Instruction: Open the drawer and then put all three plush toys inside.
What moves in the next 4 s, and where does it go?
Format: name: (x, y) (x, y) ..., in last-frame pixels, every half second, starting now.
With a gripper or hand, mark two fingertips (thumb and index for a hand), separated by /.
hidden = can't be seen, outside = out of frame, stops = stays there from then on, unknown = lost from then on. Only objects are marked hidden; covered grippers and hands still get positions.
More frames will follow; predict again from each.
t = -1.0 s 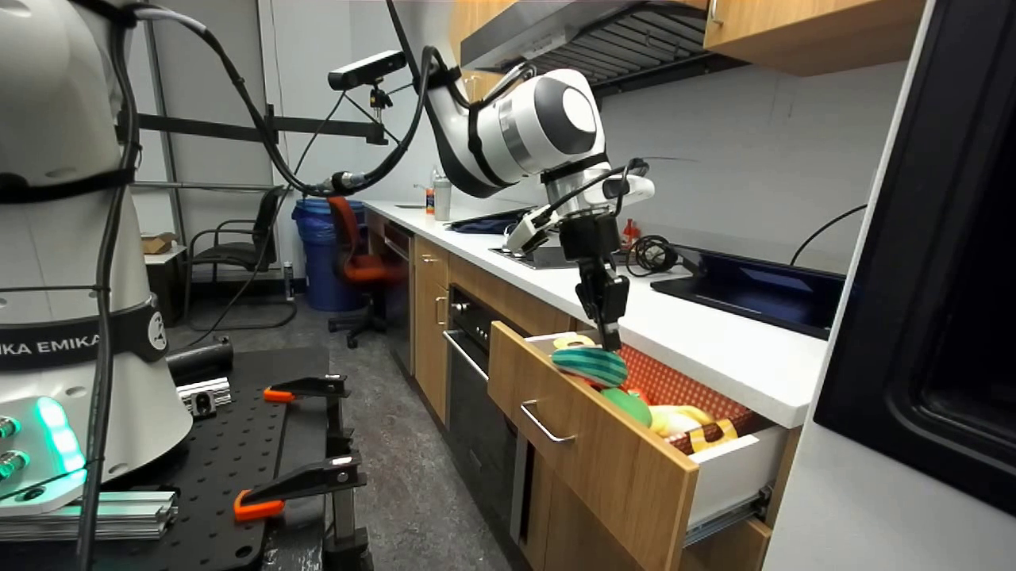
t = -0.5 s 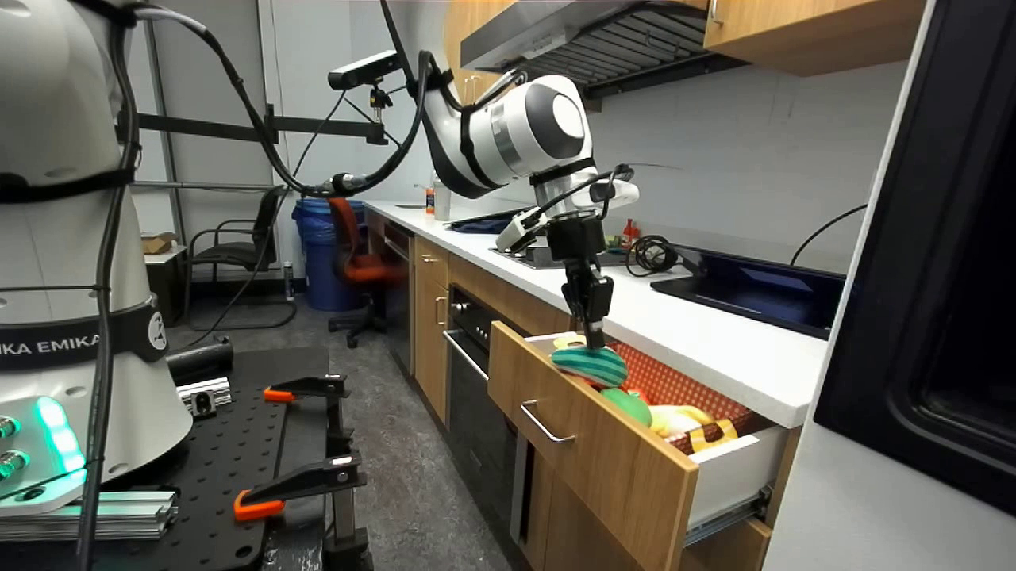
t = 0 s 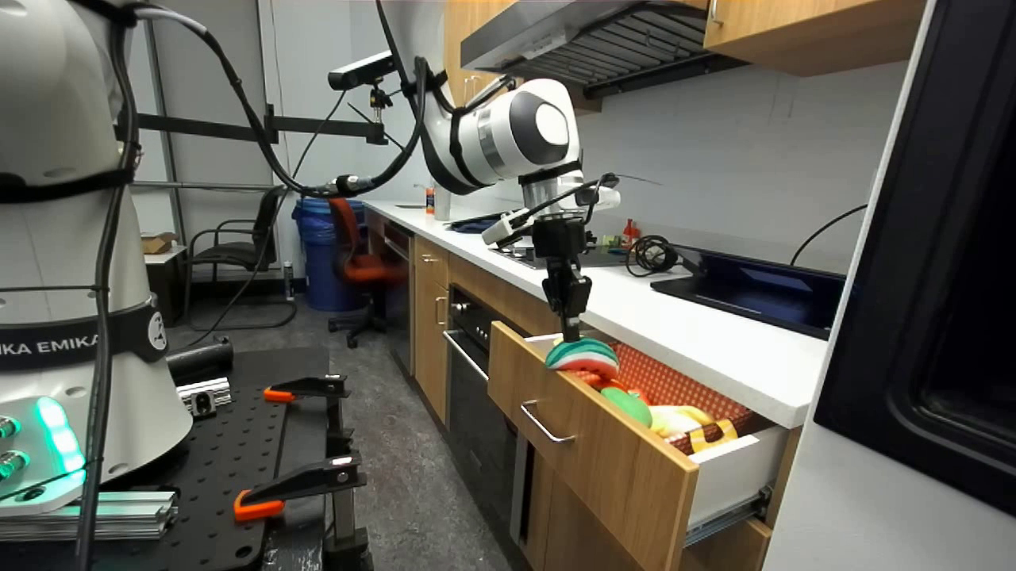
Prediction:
human hand: outside (174, 135)/(169, 151) (163, 133)/(159, 149) (151, 132)/(146, 146) outside outside outside outside outside
gripper: (573, 340)/(573, 340) (576, 317)/(575, 316) (585, 296)/(585, 296) (597, 296)/(596, 296) (608, 295)/(607, 295) (626, 289)/(606, 289) (630, 282)/(599, 281) (616, 283)/(590, 280) (615, 283)/(589, 279)

